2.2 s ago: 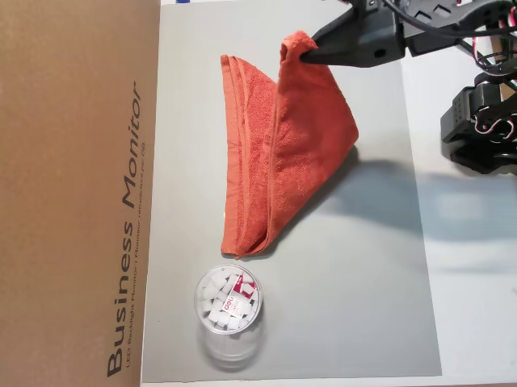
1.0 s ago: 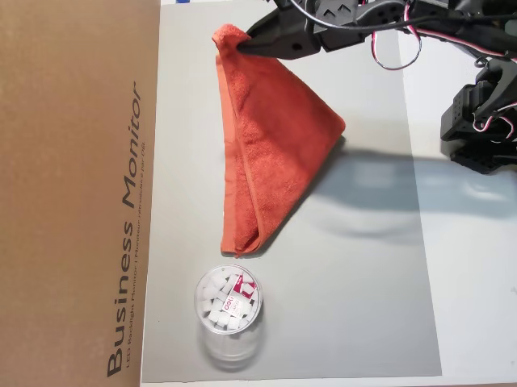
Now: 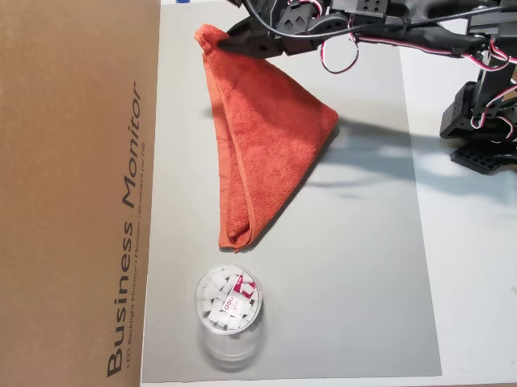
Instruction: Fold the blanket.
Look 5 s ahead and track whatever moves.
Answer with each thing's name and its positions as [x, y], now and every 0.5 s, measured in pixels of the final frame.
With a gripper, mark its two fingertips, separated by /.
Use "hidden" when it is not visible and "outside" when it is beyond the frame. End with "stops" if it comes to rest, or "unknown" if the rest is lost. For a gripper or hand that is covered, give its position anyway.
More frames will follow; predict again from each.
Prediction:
gripper: [218, 43]/[219, 42] [227, 51]/[228, 51] [230, 59]/[230, 59] [235, 52]/[235, 52] [235, 50]/[235, 50] [237, 46]/[239, 46] [235, 38]/[251, 40] [245, 10]/[260, 2] [248, 2]/outside [250, 21]/[250, 21] [285, 39]/[285, 39]

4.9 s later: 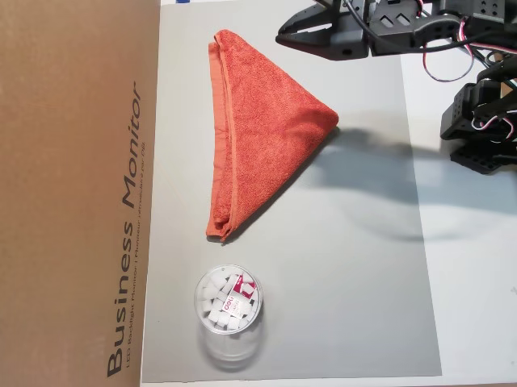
gripper: [277, 36]/[277, 36] [318, 68]/[318, 68] [351, 102]/[351, 102] [372, 116]/[372, 116] [377, 132]/[377, 132] [383, 142]/[383, 142] [391, 143]/[391, 143] [391, 144]/[391, 144] [390, 139]/[390, 139] [383, 139]/[383, 139] [382, 144]/[382, 144]

